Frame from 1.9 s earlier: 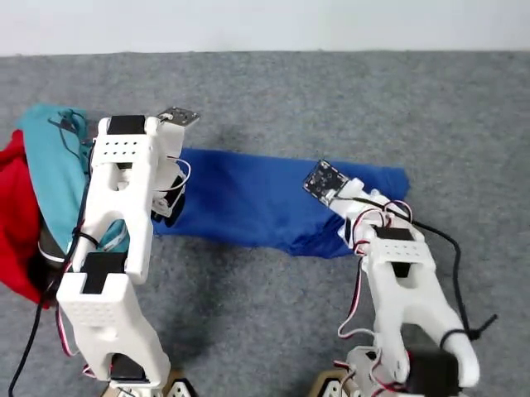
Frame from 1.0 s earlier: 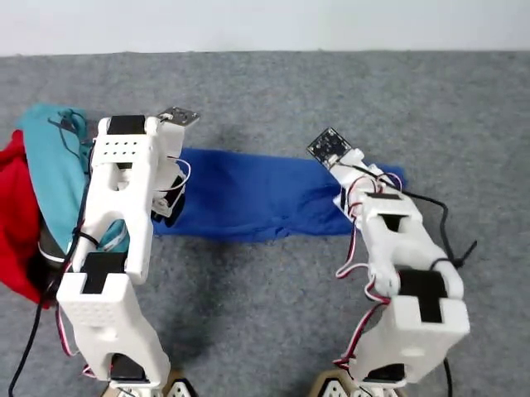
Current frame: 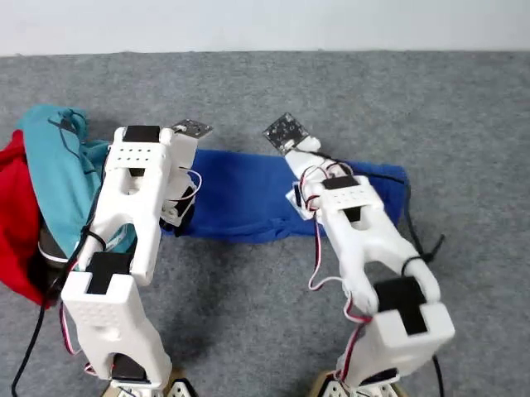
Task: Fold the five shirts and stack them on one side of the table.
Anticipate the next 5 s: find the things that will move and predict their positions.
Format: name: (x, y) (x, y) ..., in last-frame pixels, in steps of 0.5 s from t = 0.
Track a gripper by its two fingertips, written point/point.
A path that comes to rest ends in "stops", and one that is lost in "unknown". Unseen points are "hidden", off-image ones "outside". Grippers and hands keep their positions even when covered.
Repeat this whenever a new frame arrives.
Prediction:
teal shirt: (79, 184) (79, 184) (79, 184) (79, 182) (79, 180) (76, 181) (65, 184) (44, 195) stops
red shirt: (18, 215) (18, 215) (18, 215) (18, 215) (18, 215) (13, 221) (3, 233) hidden (18, 178) stops
dark olive printed shirt: (70, 227) (70, 227) (70, 227) (70, 227) (70, 227) (69, 226) (63, 222) (48, 218) stops
left gripper: (166, 230)/(177, 236) (152, 220)/(169, 225) (137, 211)/(161, 213) (142, 211)/(163, 213) (147, 208)/(168, 210) (128, 200)/(152, 199) (86, 199)/(108, 193) (77, 180)/(99, 173) (148, 201)/(170, 202) (154, 204)/(168, 205) (172, 199)/(180, 201)
right gripper: (305, 210)/(297, 198) (309, 208)/(302, 197) (314, 206)/(306, 195) (314, 206)/(306, 195) (314, 208)/(306, 198) (314, 212)/(306, 201) (314, 212)/(306, 201) (314, 212)/(306, 201) (314, 212)/(306, 201) (314, 212)/(307, 201) (324, 214)/(318, 203)

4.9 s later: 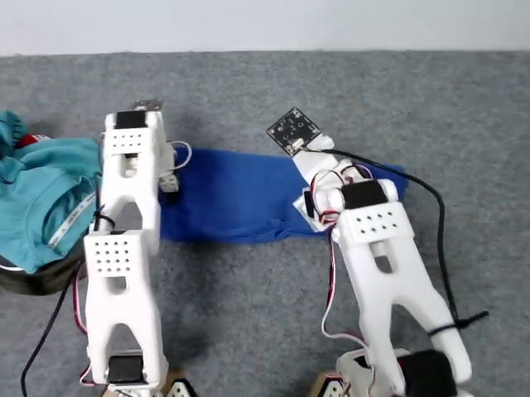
blue shirt: (277, 197) (296, 198) (312, 198) (327, 198) (338, 199) stops
left gripper: (165, 201)/(172, 203) (202, 193)/(210, 194) (252, 191)/(260, 194) (310, 194)/(317, 199) (358, 202)/(365, 208) (370, 227)/(379, 234) (358, 218)/(374, 225) (309, 159)/(340, 162) (255, 104)/(300, 102) (199, 74)/(248, 65) (199, 74)/(248, 65)
right gripper: (315, 213)/(308, 203) (363, 215)/(360, 203) (402, 220)/(402, 207) (436, 229)/(438, 215) (464, 236)/(466, 222) (464, 236)/(466, 222) (454, 231)/(456, 217) (431, 218)/(431, 205) (405, 203)/(405, 188) (375, 184)/(377, 162) (359, 192)/(360, 172)

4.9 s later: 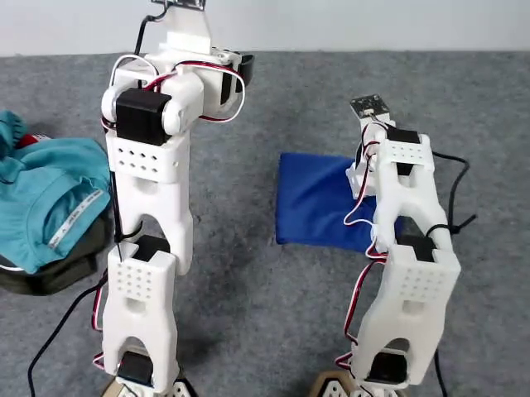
blue shirt: (340, 202) (340, 202) (370, 207) (453, 225) (476, 244) (478, 249) stops
teal shirt: (45, 195) (45, 195) (45, 195) (45, 195) (45, 195) (45, 195) (45, 195) (45, 195) (45, 195) (47, 192) (57, 187)
red shirt: (18, 178) (18, 178) (18, 178) (18, 178) (18, 178) (18, 178) hidden (18, 178) (18, 178) (20, 180) (31, 198)
left gripper: (199, 74)/(248, 65) (199, 74)/(248, 65) (199, 74)/(248, 65) (199, 74)/(248, 65) (199, 74)/(248, 65) (199, 74)/(248, 65) (91, 117)/(131, 102) outside outside (20, 214)/(27, 211) (54, 200)/(62, 198)
right gripper: (359, 192)/(359, 170) (363, 192)/(363, 180) (397, 200)/(398, 192) (491, 228)/(494, 222) (522, 268)/(525, 262) outside (431, 198)/(436, 178) (399, 212)/(403, 191) (363, 224)/(365, 203) (358, 225)/(361, 203) (359, 225)/(361, 203)

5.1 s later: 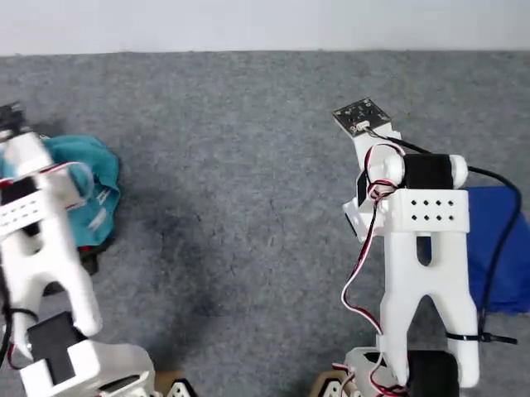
teal shirt: (60, 186) (116, 161) (231, 151) (260, 172) (272, 180) (272, 181) (260, 182) (241, 184) (229, 186) (223, 187) (216, 188)
red shirt: (33, 203) (51, 190) (151, 215) (174, 216) (186, 214) (186, 211) (161, 188) (120, 151) (90, 154) (67, 183) (44, 212)
left gripper: (63, 197)/(70, 194) (161, 195)/(170, 197) (247, 176)/(254, 181) (250, 173)/(265, 182) (218, 197)/(237, 206) (177, 212)/(192, 217) (127, 190)/(138, 191) (65, 155)/(74, 153) (34, 159)/(45, 155) (26, 189)/(39, 183) (17, 219)/(34, 211)
right gripper: (359, 225)/(361, 203) (359, 225)/(361, 203) (357, 234)/(359, 213) (357, 234)/(359, 213) (357, 234)/(359, 213) (357, 234)/(359, 213) (357, 234)/(359, 213) (357, 234)/(359, 213) (356, 236)/(358, 215) (356, 240)/(357, 218) (355, 244)/(356, 222)

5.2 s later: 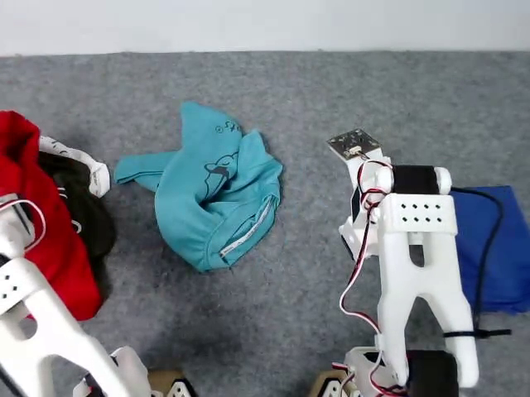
teal shirt: (214, 189) (214, 189) (214, 189) (214, 189) (219, 179) (240, 183) (279, 202) (302, 215) (302, 218) stops
left gripper: (13, 232)/(31, 222) (22, 244)/(45, 230) (37, 263)/(65, 246) stops
right gripper: (354, 246)/(355, 223) (286, 255)/(281, 234) (201, 266)/(187, 248) (159, 263)/(156, 240) (200, 227)/(192, 213) (269, 210)/(264, 202) (351, 225)/(348, 216) (376, 239)/(376, 227) (353, 243)/(353, 225) (341, 246)/(340, 224) (346, 246)/(344, 227)

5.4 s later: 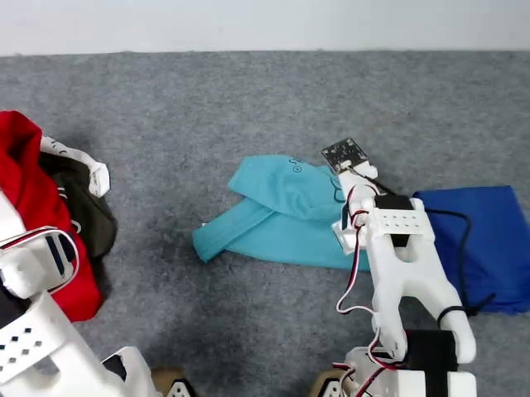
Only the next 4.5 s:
teal shirt: (302, 220) (302, 222) (302, 224) (302, 225) (302, 225) (302, 225) (302, 225) (291, 200) (308, 142) (306, 91)
left gripper: (38, 263)/(65, 246) (87, 228)/(118, 218) (136, 193)/(171, 190) (184, 172)/(217, 175) (230, 172)/(253, 177) (247, 178)/(263, 182) (257, 175)/(267, 178) (232, 123)/(241, 125) (184, 73)/(194, 73) (112, 7)/(124, 7)
right gripper: (349, 246)/(347, 229) (363, 255)/(362, 241) (377, 264)/(376, 253) (385, 269)/(385, 260) (384, 270)/(384, 260) (383, 270)/(383, 261) (383, 270)/(383, 261) (389, 243)/(389, 233) (431, 117)/(433, 110) (494, 31)/(499, 23)

